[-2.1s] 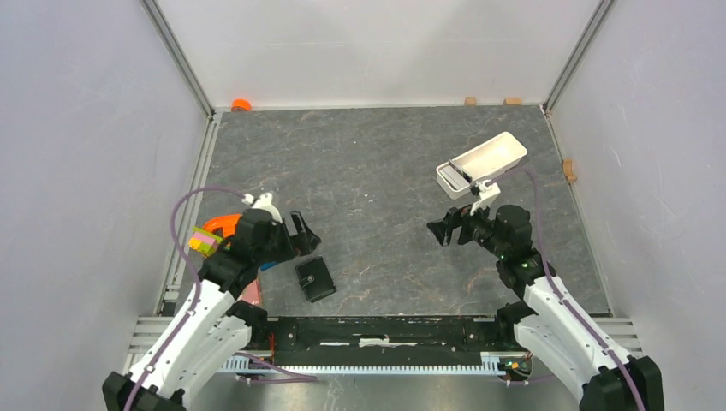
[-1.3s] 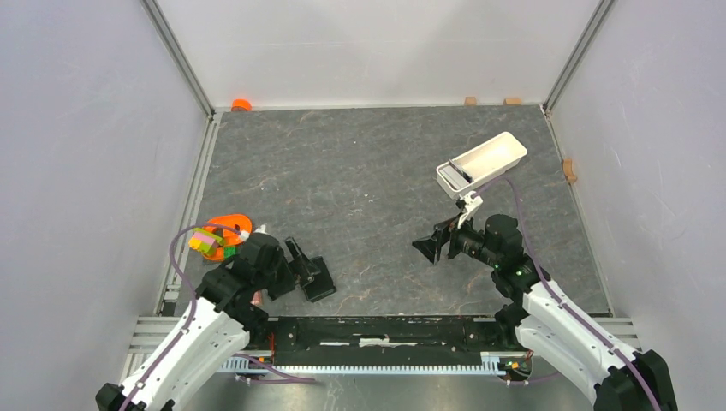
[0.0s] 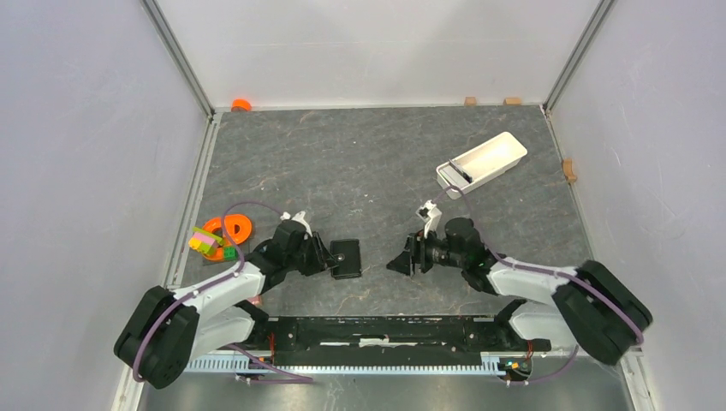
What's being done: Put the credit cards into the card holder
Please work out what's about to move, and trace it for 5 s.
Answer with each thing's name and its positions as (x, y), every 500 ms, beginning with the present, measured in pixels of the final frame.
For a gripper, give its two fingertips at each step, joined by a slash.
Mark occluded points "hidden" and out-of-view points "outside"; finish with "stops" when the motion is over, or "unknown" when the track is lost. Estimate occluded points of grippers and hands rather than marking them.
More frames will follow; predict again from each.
black card holder with blue sleeves: (345, 259) (356, 258) (362, 250) (368, 238) (372, 236) (374, 239) stops
robot's left gripper: (333, 264)/(337, 263) (344, 264)/(344, 264) (349, 253)/(349, 253) (342, 243)/(355, 244) (352, 242)/(366, 242) (362, 247)/(376, 246) (364, 246)/(374, 245) (371, 245)/(373, 244) (368, 246)/(371, 246) (370, 246)/(370, 246) (357, 248)/(357, 248)
robot's right gripper: (387, 265)/(399, 257) (372, 258)/(384, 255) (364, 251)/(371, 246) (371, 238)/(371, 238) (386, 240)/(386, 240) (382, 241)/(382, 241) stops

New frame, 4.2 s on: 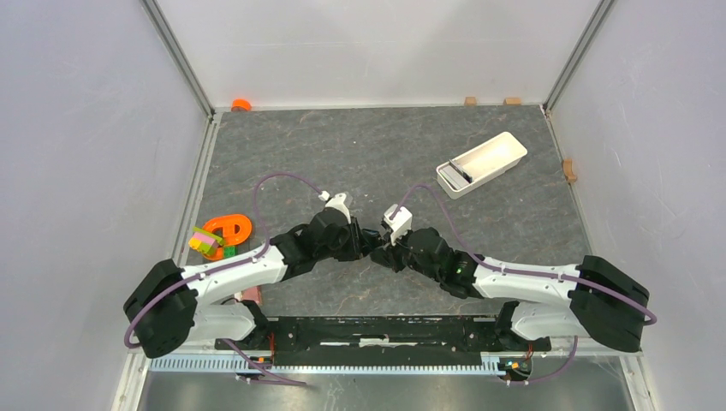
black card holder with blue sleeves: (375, 245) (377, 243) (382, 240) (387, 243) (383, 249) (383, 249) (374, 265) (361, 269) (357, 268) (361, 270) (363, 271)
robot's left gripper: (367, 247)/(371, 247) (369, 246)/(369, 246) (353, 251)/(355, 250) (350, 248)/(372, 252) (354, 253)/(369, 255) (370, 259)/(370, 259) (365, 277)/(365, 277) (357, 268)/(357, 268) (334, 267)/(334, 267) stops
robot's right gripper: (377, 248)/(377, 248) (379, 247)/(379, 247) (387, 243)/(387, 243) (391, 242)/(391, 242) (388, 248)/(388, 248) (388, 248)/(388, 248) (394, 254)/(415, 240) (386, 263)/(404, 250) (386, 265)/(395, 261) (383, 270)/(391, 268) (379, 274)/(386, 272)

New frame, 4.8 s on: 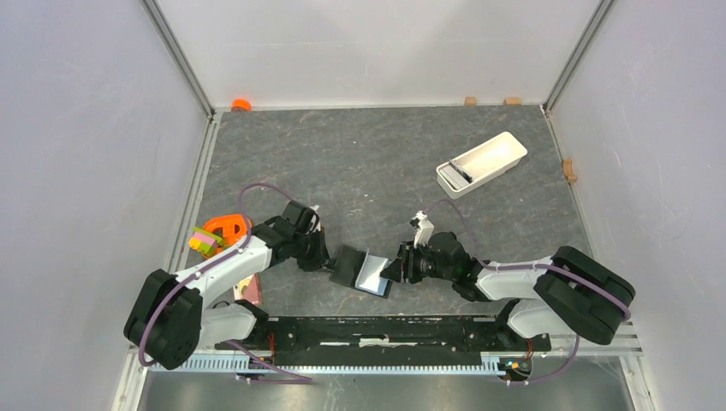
black card holder with blue sleeves: (361, 270) (366, 272) (372, 274) stops
robot's left gripper: (334, 269)/(334, 269) (334, 270)/(334, 270) (341, 277)/(341, 277) (343, 276)/(343, 276) (342, 274)/(342, 274) (342, 274)/(342, 274) (342, 275)/(342, 275) (341, 276)/(341, 276) (344, 276)/(344, 276) (323, 269)/(342, 264) (311, 216)/(338, 213)
robot's right gripper: (381, 273)/(388, 271) (374, 273)/(381, 271) (349, 268)/(356, 264) (349, 273)/(357, 269) (365, 262)/(380, 254) (382, 271)/(396, 267) (387, 272)/(401, 269) (381, 272)/(394, 269) (360, 269)/(371, 264) (352, 263)/(365, 255) (395, 207)/(422, 193)

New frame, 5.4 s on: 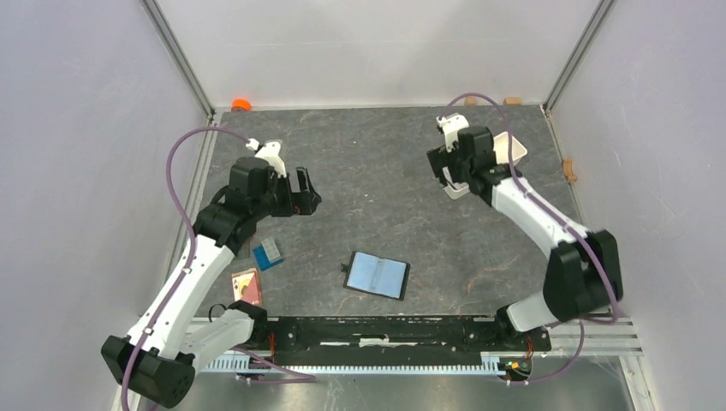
robot's right gripper: (441, 173)/(469, 160) (442, 164)/(465, 149) (440, 176)/(462, 163) (440, 185)/(462, 172) (440, 182)/(462, 170) (444, 181)/(463, 170) (449, 178)/(463, 171) (458, 175)/(463, 173) (461, 174)/(467, 171) (448, 174)/(470, 164) (442, 178)/(461, 170)

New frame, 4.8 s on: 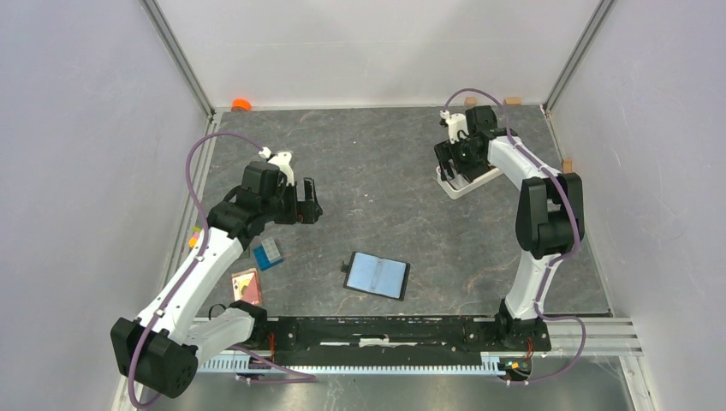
black credit card: (459, 173) (459, 173) (461, 172) (462, 171) (472, 169) (435, 180) (398, 226) (384, 247) (381, 257) stops
robot's left gripper: (290, 210)/(320, 211) (290, 210)/(320, 211) (290, 210)/(320, 211) (290, 210)/(320, 211) (292, 211)/(321, 212) (312, 213)/(337, 219) (357, 245)/(372, 260) (369, 264)/(372, 267) (356, 249)/(367, 262) (369, 267)/(370, 269) (374, 265)/(374, 265)
robot's right gripper: (444, 178)/(465, 169) (442, 177)/(459, 170) (444, 173)/(458, 166) (454, 168)/(458, 167) (469, 158)/(469, 158) (446, 153)/(446, 153) (384, 241)/(384, 241) (376, 247)/(376, 247) (378, 249)/(378, 249) (377, 253)/(377, 253) (384, 243)/(386, 221)

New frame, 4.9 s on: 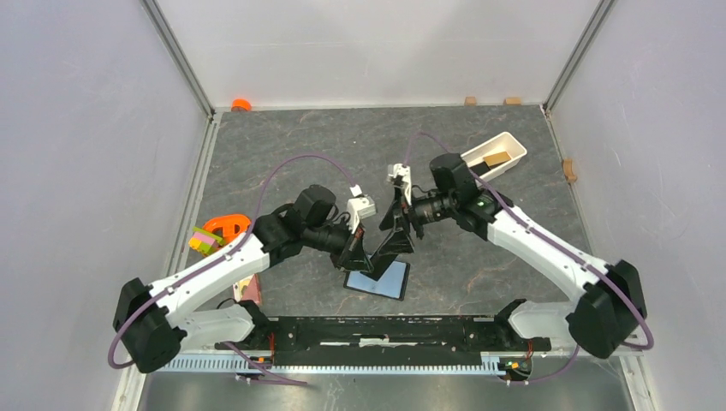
black credit card: (381, 262) (385, 233) (389, 230) (395, 249) (392, 269) (385, 276) (383, 278) (382, 279) (381, 278) stops
robot's left gripper: (373, 269)/(373, 269) (381, 242)/(381, 242) (388, 236)/(388, 236) (362, 240)/(380, 243) (336, 259)/(355, 259) (340, 266)/(350, 267) (343, 268)/(346, 268) stops
robot's right gripper: (379, 249)/(380, 228) (396, 234)/(400, 216) (396, 229)/(396, 224) (396, 239)/(396, 239) (395, 269)/(395, 269) (385, 277)/(385, 277) (385, 278)/(385, 278) (384, 279)/(384, 279) (381, 276)/(381, 276) stops

